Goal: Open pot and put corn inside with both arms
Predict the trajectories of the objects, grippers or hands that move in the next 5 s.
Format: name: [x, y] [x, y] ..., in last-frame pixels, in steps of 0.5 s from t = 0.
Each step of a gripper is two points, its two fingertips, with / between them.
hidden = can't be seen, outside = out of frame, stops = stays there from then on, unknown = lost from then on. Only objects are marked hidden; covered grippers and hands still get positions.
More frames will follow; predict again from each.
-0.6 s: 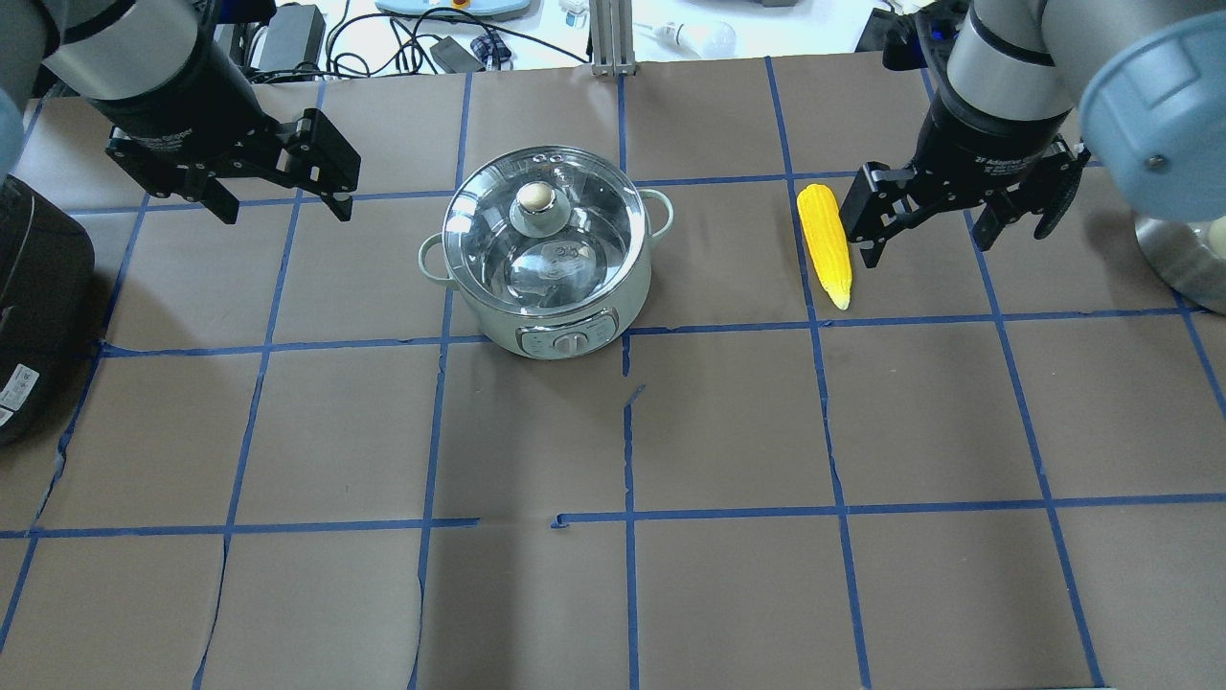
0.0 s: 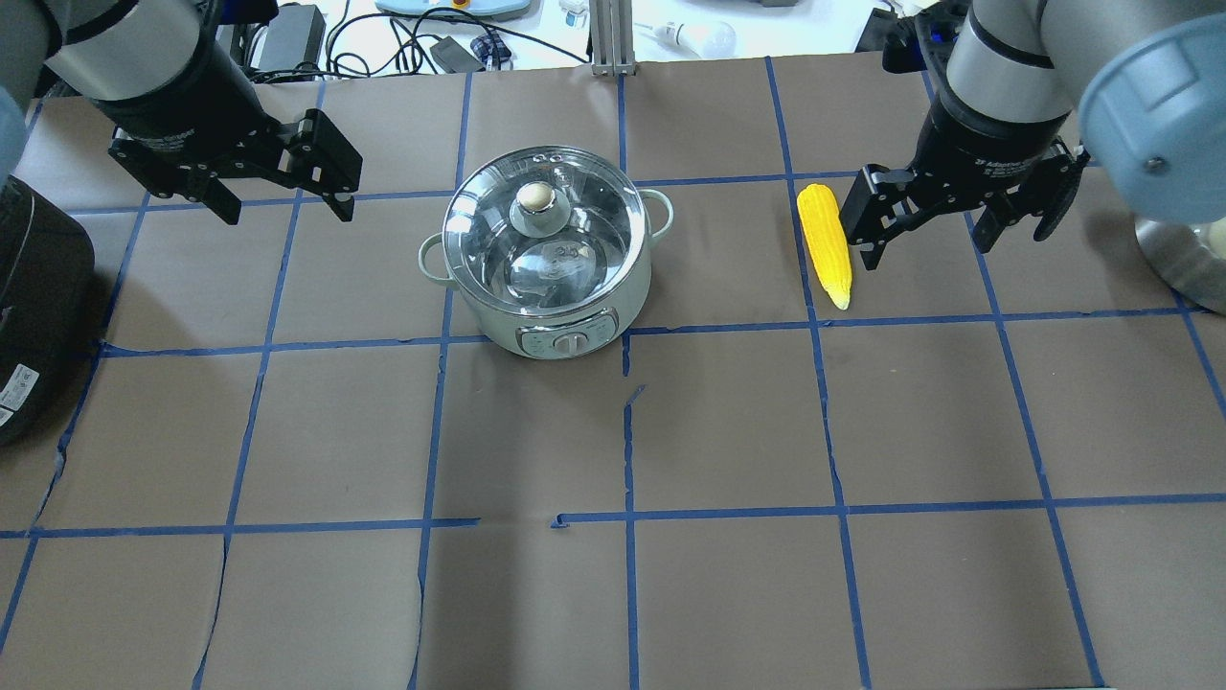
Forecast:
robot's left gripper: [244, 217]/[347, 213] [243, 217]/[347, 213] [244, 217]/[347, 212] [241, 222]/[345, 217] [277, 195]/[377, 187] [440, 148]/[523, 130] [497, 187]/[571, 174] [505, 208]/[574, 196] [512, 215]/[572, 205] [515, 215]/[568, 206] [517, 204]/[557, 198]
robot's right gripper: [871, 261]/[974, 246] [871, 260]/[974, 245] [874, 258]/[977, 242] [874, 259]/[977, 243] [875, 257]/[978, 242] [860, 237]/[959, 224] [835, 223]/[923, 210] [827, 238]/[902, 221] [841, 265]/[907, 248] [817, 269]/[879, 256] [812, 259]/[870, 246]

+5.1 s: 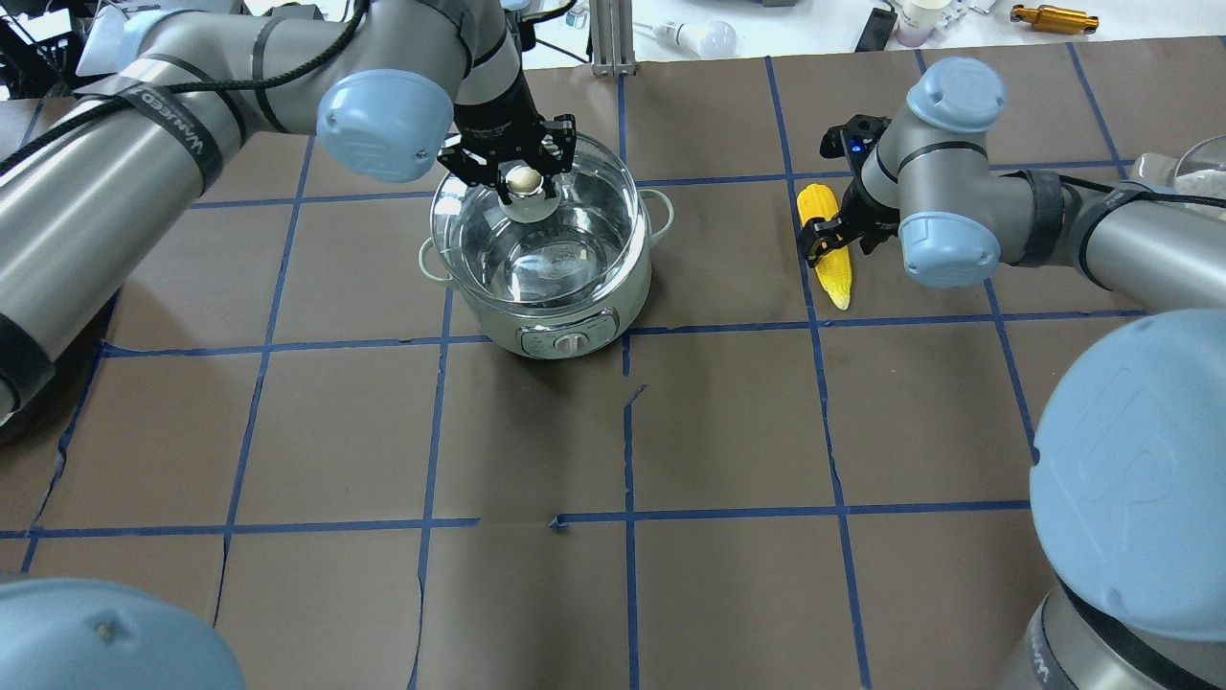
glass pot lid: [533, 219] [428, 234] [323, 249] [255, 279] [242, 313] [253, 328] [250, 335] [250, 339] stops
yellow corn cob: [826, 243] [821, 216] [816, 188] [720, 175] [587, 193] [538, 236] [547, 241] [551, 245] stops
robot's left gripper: [507, 196]/[547, 190] [379, 173]/[421, 165] [243, 237]/[282, 227] [199, 279]/[235, 272] [217, 305]/[251, 300] [226, 317]/[259, 312] [218, 319]/[252, 315] [226, 330]/[260, 326] [214, 330]/[262, 325] [196, 305]/[250, 295] [239, 225]/[310, 211]
robot's right gripper: [812, 260]/[867, 247] [825, 254]/[850, 249] [804, 191]/[827, 189] [666, 150]/[692, 151] [566, 197]/[591, 197] [533, 240]/[555, 239] [533, 261]/[565, 259] [513, 227]/[590, 223] [592, 171]/[677, 171] [760, 143]/[857, 140] [849, 177]/[955, 172]

